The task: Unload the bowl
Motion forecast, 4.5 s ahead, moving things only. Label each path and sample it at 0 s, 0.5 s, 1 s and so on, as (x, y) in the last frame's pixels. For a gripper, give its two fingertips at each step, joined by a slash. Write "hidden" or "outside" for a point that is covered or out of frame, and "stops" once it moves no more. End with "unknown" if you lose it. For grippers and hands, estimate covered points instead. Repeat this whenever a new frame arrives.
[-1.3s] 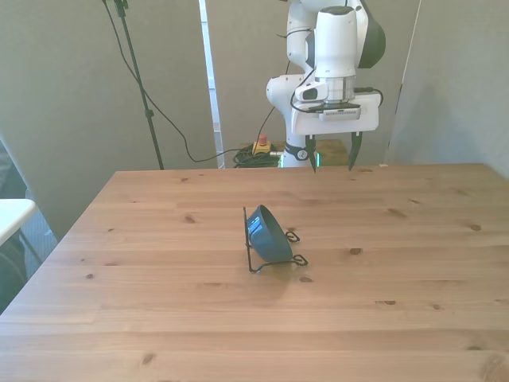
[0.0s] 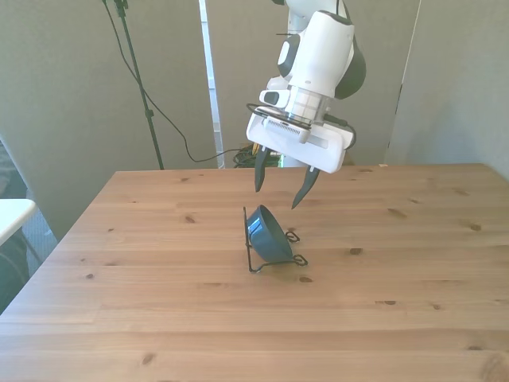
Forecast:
blue bowl: (270, 234) (270, 234) (270, 234) (270, 234) (270, 234) (308, 229) (346, 225) (385, 220) (381, 227) (379, 231)
gripper: (260, 189)/(293, 204) (242, 201)/(272, 219) (233, 205)/(261, 224) (237, 212)/(259, 227) (248, 216)/(256, 221) (252, 216)/(253, 216) (305, 188)/(305, 188) (356, 223)/(356, 223) (353, 232)/(353, 232) (336, 219)/(348, 219)

